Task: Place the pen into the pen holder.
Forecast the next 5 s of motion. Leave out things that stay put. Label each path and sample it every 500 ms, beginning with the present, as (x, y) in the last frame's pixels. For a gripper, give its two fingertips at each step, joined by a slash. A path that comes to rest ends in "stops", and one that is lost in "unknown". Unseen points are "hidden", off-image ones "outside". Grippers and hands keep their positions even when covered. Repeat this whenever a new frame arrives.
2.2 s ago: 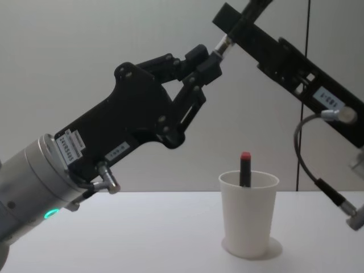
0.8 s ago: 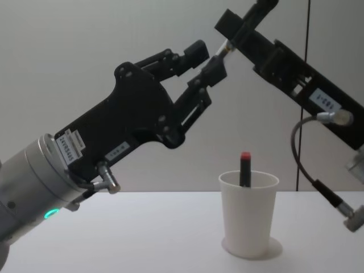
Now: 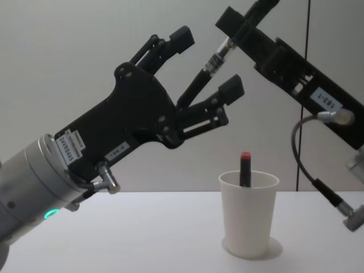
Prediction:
black ballpoint pen: (224, 51) (238, 52) (274, 57) (308, 60) (317, 72) (309, 91) (301, 109) (286, 115) (272, 132) (261, 166) (249, 201)
right gripper: (223, 16)/(230, 20) (233, 23)/(241, 24) (265, 34)/(276, 33) (297, 41)/(311, 38) (306, 54)/(320, 51) (298, 74)/(311, 72) (291, 94)/(302, 93) (276, 100)/(287, 99) (262, 107)/(277, 104) (250, 113)/(275, 109) (237, 120)/(273, 113)

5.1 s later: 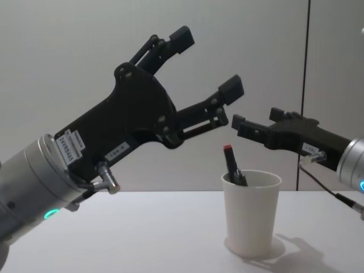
left gripper: (189, 34)/(239, 84) (189, 34)/(239, 84) (189, 34)/(239, 84) (189, 34)/(239, 84) (188, 35)/(239, 80) (187, 36)/(238, 77) (185, 40)/(236, 76) (179, 58)/(230, 85) (173, 77)/(224, 94) (159, 98)/(210, 113) (139, 113)/(191, 129)
right gripper: (235, 121)/(272, 114) (247, 113)/(289, 104) (259, 104)/(305, 94) (271, 96)/(321, 85) (280, 102)/(331, 91) (289, 107)/(341, 97) (298, 115)/(350, 105) (306, 132)/(357, 126) (314, 150)/(363, 147) stops

